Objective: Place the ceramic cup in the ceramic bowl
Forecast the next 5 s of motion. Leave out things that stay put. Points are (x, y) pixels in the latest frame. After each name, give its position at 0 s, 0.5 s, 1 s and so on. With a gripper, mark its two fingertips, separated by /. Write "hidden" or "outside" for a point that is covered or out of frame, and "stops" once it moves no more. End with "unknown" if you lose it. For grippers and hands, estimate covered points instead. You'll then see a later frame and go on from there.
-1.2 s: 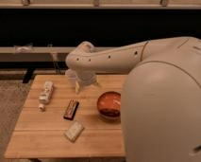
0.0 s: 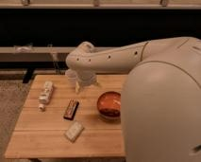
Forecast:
robot's right gripper: (78, 93)/(99, 86) (78, 93)/(99, 86) (78, 93)/(99, 86) (78, 93)/(99, 86) (78, 93)/(99, 86) (76, 89)/(97, 82) (71, 78)/(90, 72) (70, 75)/(88, 70) (70, 75)/(87, 71) (70, 76)/(88, 72) (72, 77)/(87, 74)

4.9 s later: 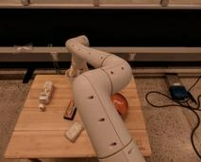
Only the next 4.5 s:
small white cup: (74, 79) (74, 79) (77, 79) (84, 81) (93, 86) (101, 93) (107, 96) (111, 96) (114, 96) (114, 95)
robot's right gripper: (72, 77)/(87, 73) (76, 76)/(81, 75) (81, 74)/(82, 74) (89, 76)/(90, 75) (100, 82)/(101, 82) (110, 90)/(112, 90) (107, 92)/(119, 93) (106, 89)/(125, 92) (107, 89)/(126, 91) (107, 86)/(127, 87)

